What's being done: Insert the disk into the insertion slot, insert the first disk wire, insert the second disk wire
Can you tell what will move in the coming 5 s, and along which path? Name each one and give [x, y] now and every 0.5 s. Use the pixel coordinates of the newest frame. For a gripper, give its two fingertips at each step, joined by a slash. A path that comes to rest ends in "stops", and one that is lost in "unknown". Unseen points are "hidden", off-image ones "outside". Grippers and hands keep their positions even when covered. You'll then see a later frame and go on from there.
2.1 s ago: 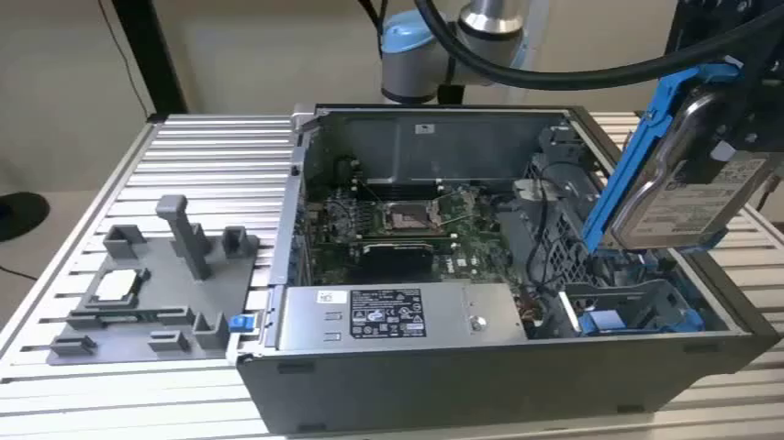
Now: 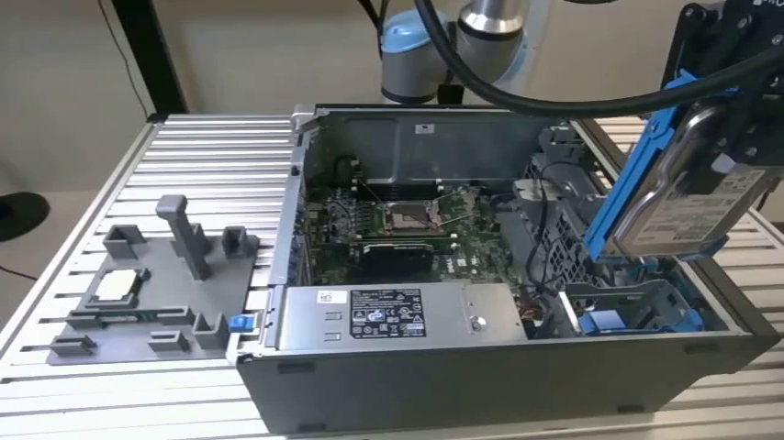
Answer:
hard disk in blue caddy: [693, 174] [689, 183] [685, 193] [680, 203] [677, 218] [673, 230] [668, 241] [663, 251] [659, 258] [656, 264] [654, 269]
gripper: [681, 176]/[681, 176] [675, 185]/[675, 185] [671, 195]/[671, 195] [670, 204]/[670, 204] [672, 219]/[672, 219] [665, 229]/[665, 229] [660, 237]/[660, 237] [654, 244]/[654, 244] [649, 251]/[649, 251] [644, 258]/[644, 258] [641, 262]/[641, 262]

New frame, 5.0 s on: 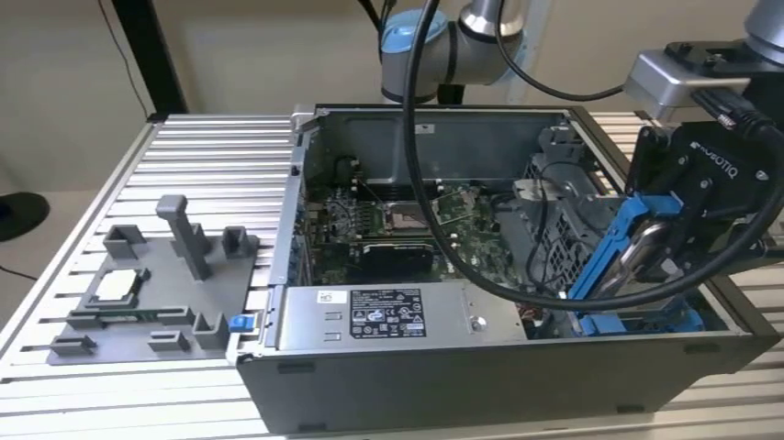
hard disk in blue caddy: [654, 269] [638, 297] [622, 322] stops
gripper: [641, 262]/[641, 262] [624, 217]/[680, 294] [624, 217]/[680, 294] [626, 216]/[683, 292] [633, 211]/[689, 285] [642, 208]/[699, 280] [642, 207]/[696, 278] [643, 208]/[692, 279] [644, 208]/[687, 279] [643, 207]/[683, 277] [637, 200]/[675, 266]

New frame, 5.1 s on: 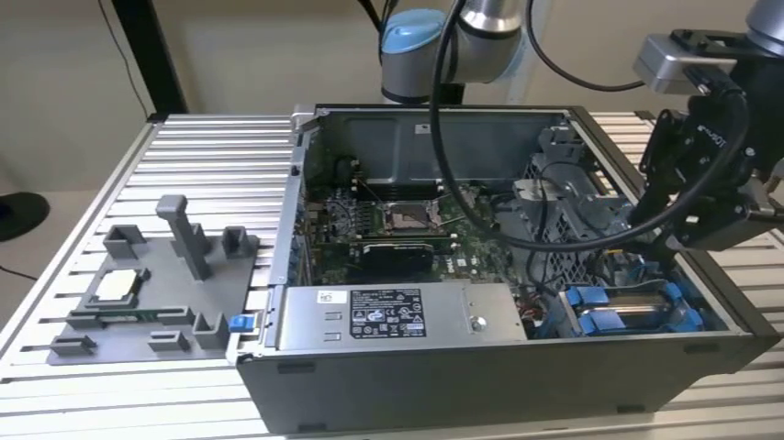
gripper: [637, 199]/[674, 265] [638, 198]/[675, 263] [637, 201]/[673, 264] [634, 203]/[668, 265] [631, 202]/[665, 263] [642, 241]/[642, 241] stops

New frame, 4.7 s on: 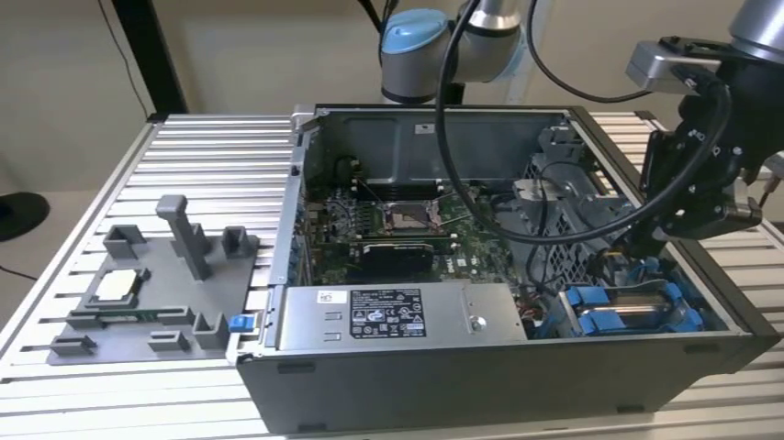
disk power wire with black connector: [625, 257] [625, 257] [628, 257] [632, 258] [637, 260] [640, 263] [641, 266] [640, 268] [639, 270] stops
gripper: [642, 245]/[642, 245] [642, 246]/[642, 246] [644, 248]/[644, 248] [647, 251]/[647, 251] [654, 254]/[654, 254] [659, 259]/[659, 259] [661, 262]/[661, 262] [661, 263]/[661, 263] [655, 258]/[655, 258] [653, 265]/[653, 265] [652, 268]/[652, 268]

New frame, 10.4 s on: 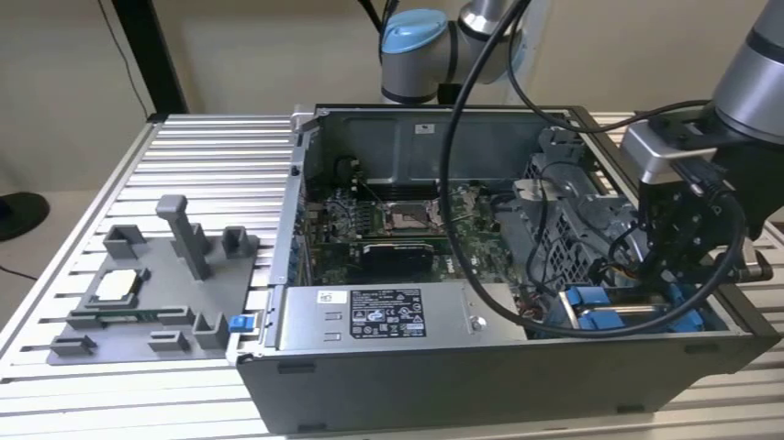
gripper: [651, 278]/[651, 278] [651, 278]/[651, 278] [650, 278]/[650, 278] [650, 279]/[650, 279] [650, 280]/[650, 280] [649, 280]/[649, 280] [648, 282]/[648, 282] [648, 283]/[648, 283] [631, 244]/[679, 313] stops

